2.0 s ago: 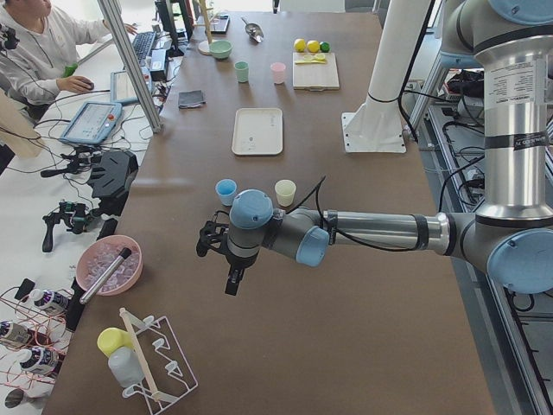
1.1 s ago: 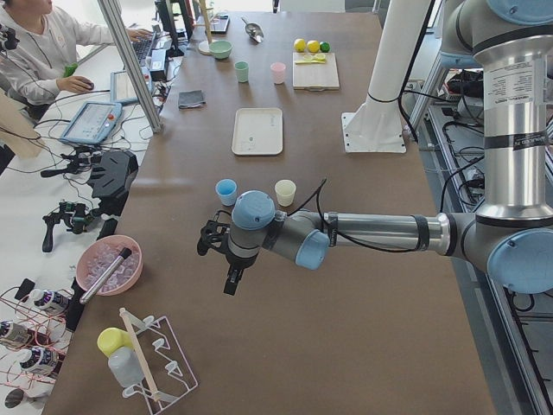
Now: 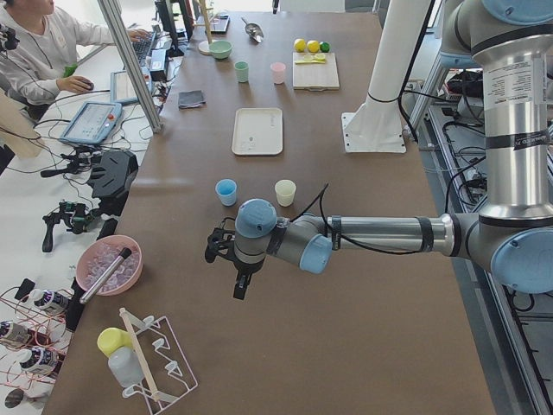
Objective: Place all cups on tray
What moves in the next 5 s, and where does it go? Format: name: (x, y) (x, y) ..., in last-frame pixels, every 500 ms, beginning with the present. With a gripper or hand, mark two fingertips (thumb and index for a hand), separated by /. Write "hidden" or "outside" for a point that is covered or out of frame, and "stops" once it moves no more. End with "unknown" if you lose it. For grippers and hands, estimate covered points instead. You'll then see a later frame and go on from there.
pale yellow cup: (285, 192) (285, 192) (285, 192) (285, 192) (285, 192) (285, 192) (284, 191) (281, 185) (276, 166) (271, 147) (268, 136)
pink cup: (278, 73) (278, 73) (278, 73) (278, 73) (278, 73) (278, 73) (278, 73) (277, 74) (274, 81) (270, 87) (268, 92)
hand on the right: (138, 38)/(148, 37) (137, 38)/(147, 35) (136, 37)/(147, 32) (130, 42)/(138, 40) (124, 46)/(130, 48) (118, 51)/(122, 55) (126, 40)/(133, 40) (133, 31)/(143, 26) (133, 32)/(143, 29) stops
robot's left gripper: (240, 293)/(249, 264) (241, 284)/(249, 256) (249, 241)/(252, 217) (265, 215)/(267, 193) (274, 208)/(276, 189) (280, 207)/(282, 190) (282, 203)/(282, 199) (281, 192)/(281, 191) (271, 164)/(271, 163) (268, 138)/(268, 138) (269, 140)/(269, 140)
robot's right gripper: (275, 15)/(275, 8) (275, 17)/(273, 10) (272, 24)/(272, 19) (274, 39)/(273, 34) (276, 54)/(275, 49) (277, 61)/(276, 56) (278, 66)/(277, 60) (277, 69)/(276, 65) (277, 68)/(277, 68) (270, 75)/(270, 75) (270, 95)/(270, 95)

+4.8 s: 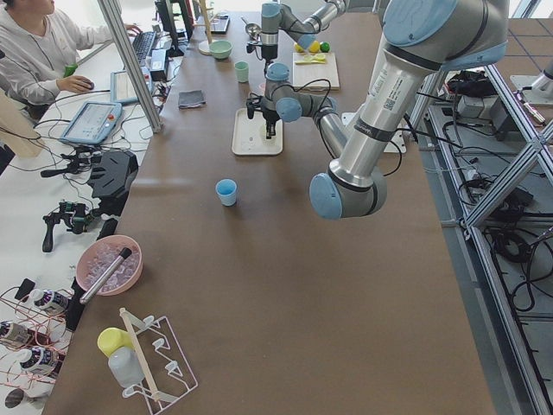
blue cup: (226, 192) (226, 192) (226, 192) (226, 192) (226, 192) (226, 192) (227, 190) (229, 182) (232, 169) (240, 154) (248, 139)
pink cup: (268, 92) hidden hidden (271, 111) stops
green cup: (242, 72) (242, 72) (242, 72) (242, 72) (242, 72) (242, 72) (242, 72) (242, 72) (242, 72) (242, 78) (243, 84)
hand on the left: (86, 81)/(94, 84) (86, 81)/(94, 84) (86, 81)/(94, 84) (86, 81)/(94, 84) (86, 81)/(94, 84) (85, 81)/(93, 85) (85, 81)/(92, 85) (81, 79)/(88, 83) (65, 70)/(68, 74) (71, 74)/(74, 76) (76, 77)/(81, 78)
robot's left gripper: (268, 139)/(268, 139) (268, 141)/(268, 140) (248, 156)/(250, 143) (223, 190)/(230, 173) (219, 203)/(225, 185) (217, 203)/(222, 187) (221, 203)/(224, 191) (228, 187)/(228, 187) (232, 174)/(232, 173) (246, 147)/(246, 146) (250, 139)/(250, 138)
robot's right gripper: (269, 88)/(269, 88) (272, 102)/(272, 102) (269, 102)/(272, 98) (255, 76)/(260, 69) (247, 58)/(250, 50) (247, 54)/(248, 45) (246, 56)/(248, 47) (243, 64)/(244, 55) (242, 68)/(243, 61) (244, 68)/(244, 68) (245, 79)/(245, 78)

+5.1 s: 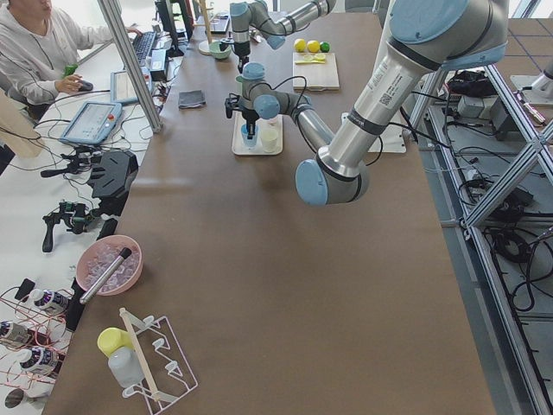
green cup: (243, 85) hidden hidden hidden hidden hidden (251, 109) stops
hand on the left: (77, 78)/(82, 79) (72, 74)/(77, 77) (68, 71)/(72, 75) stops
robot's left gripper: (250, 139)/(250, 139) (248, 141)/(248, 139) (246, 138)/(246, 124) (245, 141)/(246, 125) (241, 160)/(246, 144) (235, 205)/(247, 187) (248, 251)/(258, 226) (255, 267)/(262, 240) stops
robot's right gripper: (246, 82)/(246, 82) (252, 96)/(252, 95) (253, 103)/(255, 100) (245, 87)/(250, 81) (242, 49)/(245, 44) (254, 26)/(254, 20) (265, 17)/(264, 11) (266, 13)/(266, 6) stops

